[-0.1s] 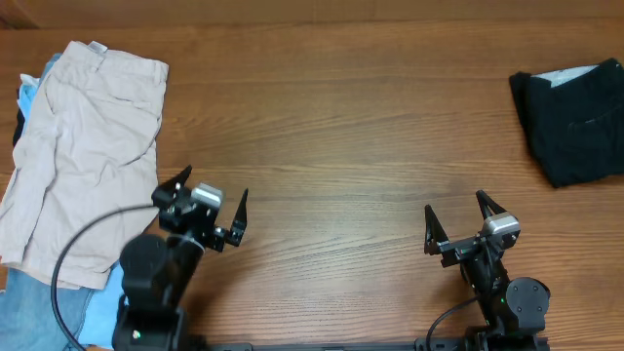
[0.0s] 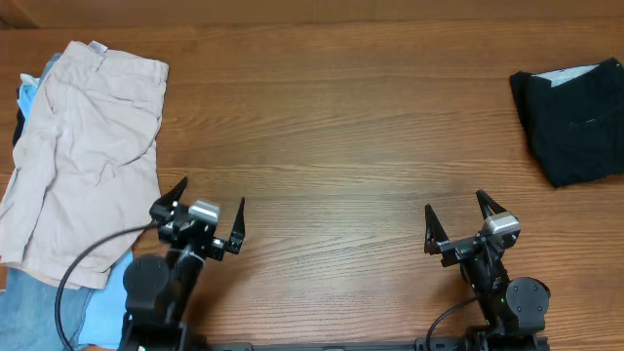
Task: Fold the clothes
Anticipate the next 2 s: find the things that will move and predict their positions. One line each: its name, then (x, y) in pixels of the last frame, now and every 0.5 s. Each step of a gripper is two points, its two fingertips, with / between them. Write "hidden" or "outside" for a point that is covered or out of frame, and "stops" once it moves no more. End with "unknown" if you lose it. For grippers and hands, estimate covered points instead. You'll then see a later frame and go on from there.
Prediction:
robot's left gripper: (188, 179)/(241, 198) (166, 192)/(223, 201) (174, 202)/(227, 210) stops

